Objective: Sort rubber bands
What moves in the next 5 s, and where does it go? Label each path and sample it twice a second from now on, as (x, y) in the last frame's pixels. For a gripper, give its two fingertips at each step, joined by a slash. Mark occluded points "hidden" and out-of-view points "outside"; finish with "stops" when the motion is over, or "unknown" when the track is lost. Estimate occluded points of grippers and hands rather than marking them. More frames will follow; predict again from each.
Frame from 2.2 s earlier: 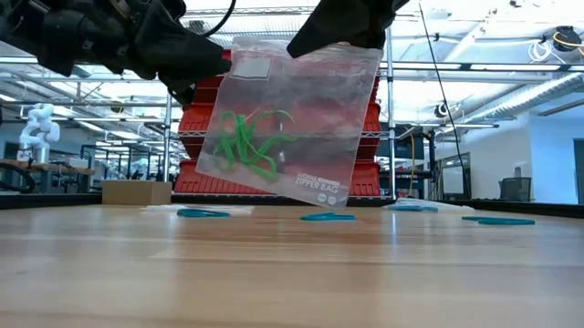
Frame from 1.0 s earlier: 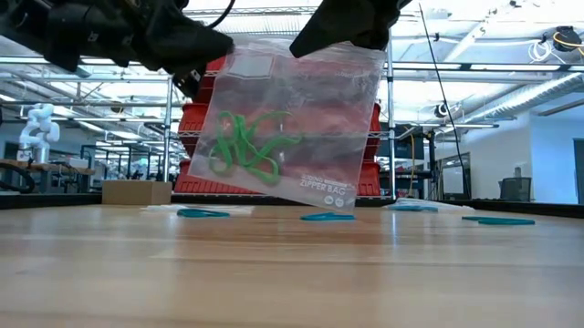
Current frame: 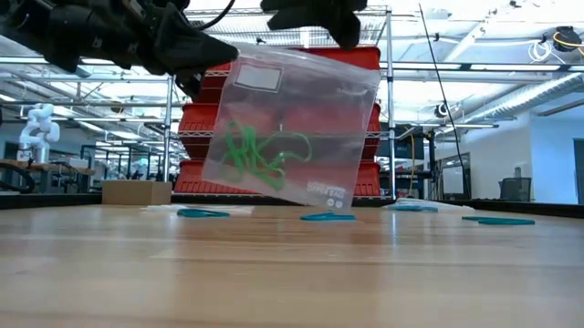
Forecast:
clear zipper bag with green rubber bands: (291, 126) (291, 126) (299, 132) (307, 139) (310, 143) (305, 143) (308, 144) (337, 138) (335, 131) (339, 127) (336, 125)
robot's left gripper: (236, 54)/(236, 54) (237, 55)/(237, 55) (237, 55)/(237, 55) (239, 55)/(239, 55) (240, 63)/(235, 55) (253, 68)/(248, 57) (256, 60)/(256, 60) (254, 49)/(254, 49) (262, 50)/(260, 43) (274, 54)/(272, 48) (273, 56)/(271, 50)
robot's right gripper: (264, 6)/(270, 22) (257, 28)/(263, 42) (238, 53)/(240, 57) (256, 76)/(256, 76) (252, 69)/(252, 69) (252, 69)/(252, 69) (255, 70)/(255, 71) (287, 70)/(287, 71) (281, 63)/(281, 63) (280, 59)/(280, 59) (279, 56)/(279, 56)

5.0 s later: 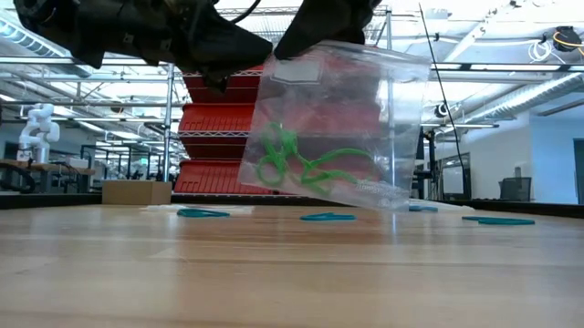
clear zipper bag with green rubber bands: (336, 125) (335, 125) (334, 124) (338, 128) (334, 134) (332, 136) (326, 138) (320, 142) (318, 145) (316, 148) (334, 185)
robot's left gripper: (273, 56)/(271, 50) (275, 42)/(270, 31) (276, 38)/(276, 37) (277, 49)/(277, 49) (275, 56)/(275, 56) (275, 57)/(275, 57) (276, 59)/(276, 59) (270, 56)/(270, 56) (268, 53)/(268, 53) (270, 68)/(270, 68) (276, 85)/(276, 85)
robot's right gripper: (279, 56)/(279, 56) (279, 54)/(279, 55) (277, 51)/(277, 52) (285, 61)/(286, 62) (308, 57)/(310, 62) (305, 45)/(308, 55) (300, 59)/(300, 61) (327, 71)/(327, 72) (382, 91)/(382, 91) (408, 103)/(408, 104) (428, 114)/(428, 113)

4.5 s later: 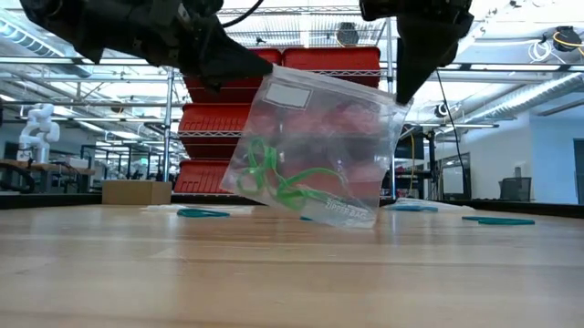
clear zipper bag with green rubber bands: (316, 148) (334, 185) (349, 214) (349, 214) (357, 213) (362, 212) (366, 211) (366, 209) (355, 202) (344, 194) (341, 207)
robot's left gripper: (270, 68)/(270, 68) (276, 85)/(276, 85) (261, 70)/(261, 70) (237, 88)/(237, 88) (237, 82)/(237, 82) (236, 79)/(236, 79) (236, 81)/(236, 81) (236, 81)/(236, 81) (236, 80)/(236, 80) (236, 82)/(236, 82) (225, 85)/(225, 85)
robot's right gripper: (408, 103)/(408, 104) (428, 114)/(428, 113) (381, 129)/(381, 129) (371, 192)/(376, 197) (371, 216)/(373, 217) (370, 192)/(371, 192) (376, 215)/(383, 216) (382, 199)/(383, 199) (354, 154)/(354, 154) (343, 180)/(343, 179) (305, 139)/(306, 139)

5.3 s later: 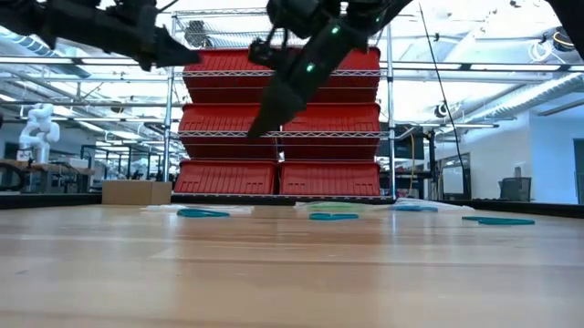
empty clear zipper bag: (198, 209) (198, 209) (200, 205) (202, 200) (243, 136) (275, 79) (275, 66) (278, 67) (281, 66) (286, 65) (285, 74)
robot's left gripper: (203, 62)/(203, 62) (191, 59)/(191, 59) (191, 60)/(191, 60) (191, 58)/(191, 58) (194, 53)/(194, 53) (193, 26)/(192, 25) (217, 29)/(210, 18) (225, 31)/(222, 27) (224, 31)/(220, 26) (223, 31)/(223, 30) (224, 47)/(224, 46)
robot's right gripper: (252, 135)/(256, 131) (226, 193)/(232, 186) (215, 211)/(221, 204) (217, 193)/(217, 193) (252, 113)/(252, 113) (289, 18)/(289, 18) (289, 8)/(289, 8) (289, 8)/(289, 8) (290, 5)/(290, 6) (291, 4)/(291, 4) (262, 4)/(264, 8)

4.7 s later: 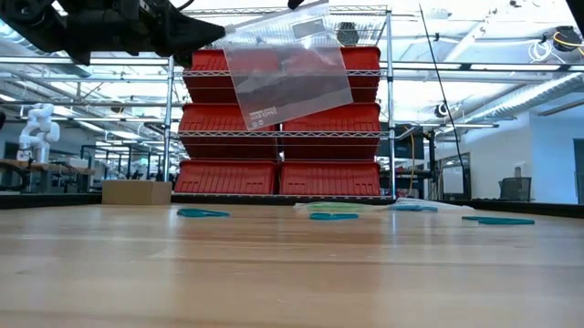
empty clear zipper bag: (287, 66) (284, 80) (283, 86) (277, 98) (273, 103) (267, 110) (260, 130) (257, 144) (268, 155) (270, 160) (267, 161)
robot's left gripper: (223, 32)/(223, 32) (224, 49)/(224, 49) (224, 49)/(224, 49) (224, 51)/(224, 51) (223, 51)/(223, 51) (221, 51)/(221, 51) (216, 75)/(216, 75) (213, 86)/(213, 86) (223, 117)/(223, 117) (229, 105)/(229, 105) (228, 109)/(228, 109)
robot's right gripper: (292, 5)/(292, 5) (229, 19)/(234, 24) (229, 49)/(230, 50) (254, 58)/(254, 58) (300, 62)/(300, 62) (326, 68)/(326, 68) (335, 67)/(335, 70) (369, 144)/(369, 144) (300, 105)/(300, 105) (288, 123)/(288, 123) (275, 100)/(275, 100)

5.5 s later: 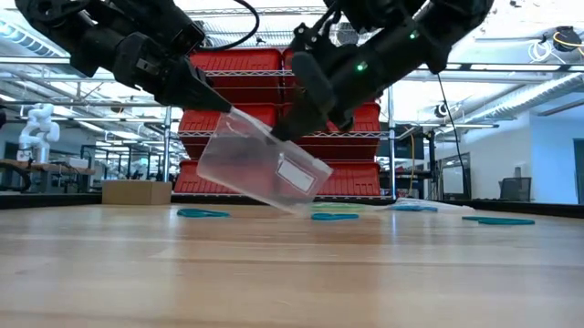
empty clear zipper bag: (264, 162) (235, 142) (244, 136) (242, 132) (229, 120) (268, 138) (269, 154) (245, 136) (240, 139) stops
teal rubber band: (335, 217) (335, 217) (335, 217) (335, 217) (335, 217) (335, 217) (338, 216) (338, 216) (338, 216) (336, 216) (349, 198)
robot's left gripper: (229, 108)/(228, 108) (238, 86)/(237, 86) (246, 73)/(246, 73) (247, 68)/(247, 68) (248, 66)/(248, 66) (245, 75)/(245, 75) (237, 94)/(237, 94) (208, 67)/(207, 67) (203, 70)/(203, 70) stops
robot's right gripper: (270, 140)/(270, 140) (237, 121)/(245, 125) (239, 111)/(239, 111) (238, 108)/(238, 108) (228, 103)/(243, 116) (255, 78)/(268, 93) (304, 55)/(307, 67) (336, 173)/(325, 167) (331, 223)/(317, 211) (328, 235)/(321, 230) (326, 237)/(326, 236)

